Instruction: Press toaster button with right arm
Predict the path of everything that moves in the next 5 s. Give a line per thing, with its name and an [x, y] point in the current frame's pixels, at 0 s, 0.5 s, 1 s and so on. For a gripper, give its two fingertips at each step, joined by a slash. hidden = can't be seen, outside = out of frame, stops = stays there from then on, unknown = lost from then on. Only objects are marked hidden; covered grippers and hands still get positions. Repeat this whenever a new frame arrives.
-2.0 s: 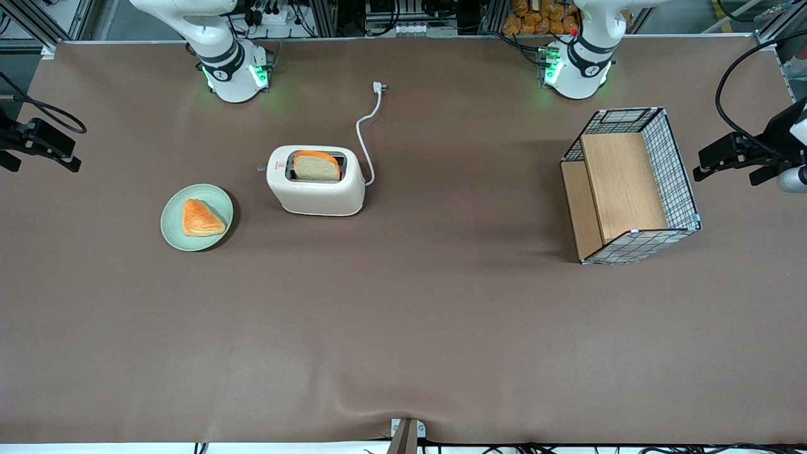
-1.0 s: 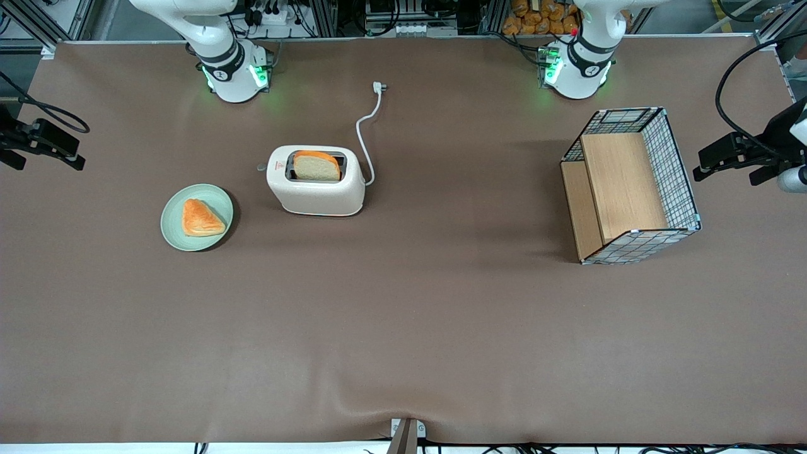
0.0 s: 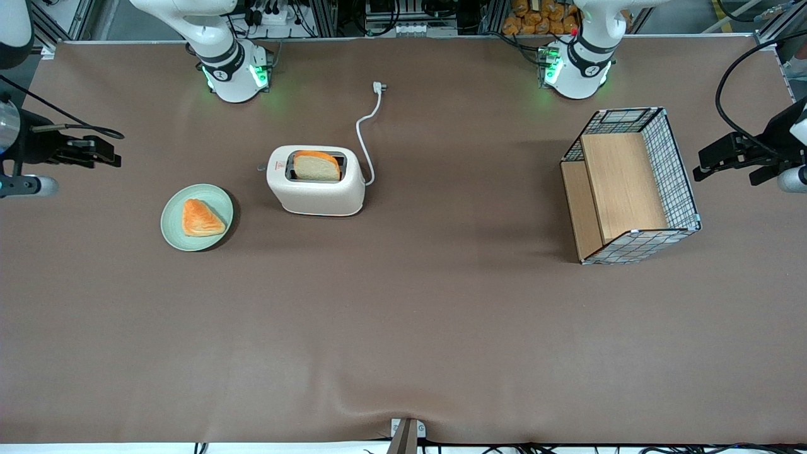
gripper: [94, 163]/[120, 162] [145, 160]/[146, 160] [190, 154]/[191, 154] [229, 157]/[229, 157] [247, 161]/[247, 161] [257, 163]/[257, 163] [259, 165]/[259, 165] [265, 169]/[266, 169] [267, 171]/[267, 171] stops

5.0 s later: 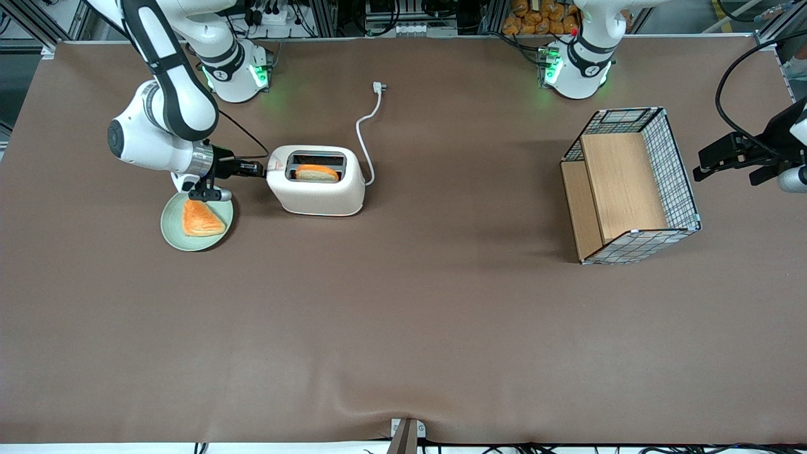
gripper: [269, 174]/[269, 174] [269, 175]/[269, 175] [269, 175]/[270, 175] [269, 175]/[270, 175] [267, 178]/[268, 178] [243, 186]/[246, 185] [171, 193]/[195, 187] [73, 194]/[113, 183] [32, 177]/[80, 171] [2, 131]/[54, 130] outside/[55, 133]

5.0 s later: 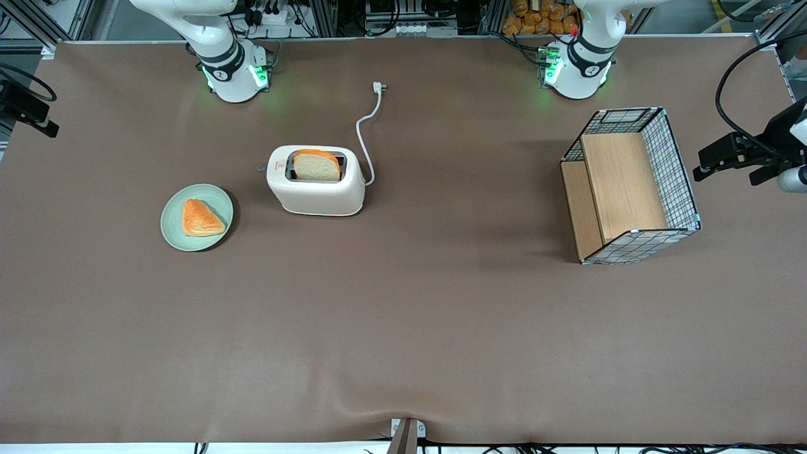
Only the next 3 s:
gripper: outside/[55, 133] outside/[53, 140] [0, 144]/[56, 146] [3, 145]/[58, 146] stops

